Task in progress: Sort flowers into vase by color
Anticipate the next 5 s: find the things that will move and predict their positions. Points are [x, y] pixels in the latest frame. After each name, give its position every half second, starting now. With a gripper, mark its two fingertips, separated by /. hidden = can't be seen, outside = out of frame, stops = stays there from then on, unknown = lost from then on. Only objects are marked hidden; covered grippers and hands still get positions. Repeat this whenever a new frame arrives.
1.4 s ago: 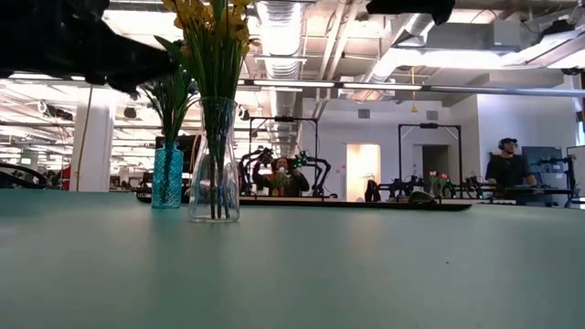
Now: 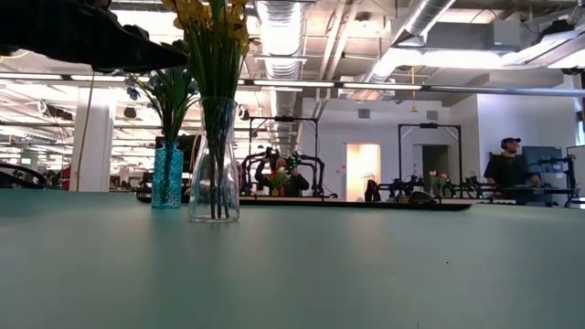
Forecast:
robot's left gripper: [186, 60]/[177, 58] [186, 60]/[177, 56] [186, 60]/[177, 55] [186, 61]/[176, 56] [186, 61]/[177, 56] [186, 61]/[177, 56] [186, 61]/[177, 56] [186, 61]/[177, 56] [186, 61]/[177, 56] [164, 76]/[153, 70] [161, 109]/[156, 107]
robot's right gripper: outside outside outside outside outside outside outside outside outside [327, 7]/[336, 23] [366, 91]/[374, 101]

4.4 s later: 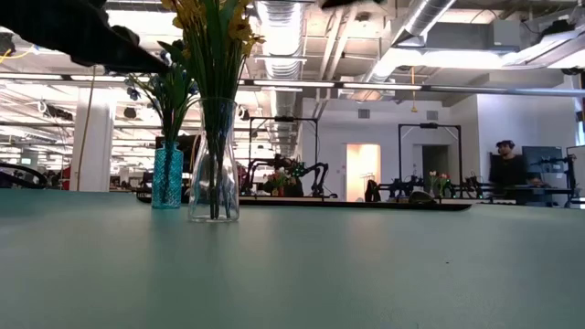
robot's left gripper: [171, 67]/[161, 63] [158, 108]/[151, 106] [162, 123]/[158, 120] [162, 123]/[156, 118] [163, 120]/[158, 115] [163, 124]/[161, 120] stops
robot's right gripper: outside/[315, 5] [363, 74]/[371, 84] [386, 117]/[388, 121] [403, 140]/[403, 140] [430, 133]/[430, 134] [442, 143]/[442, 144] stops

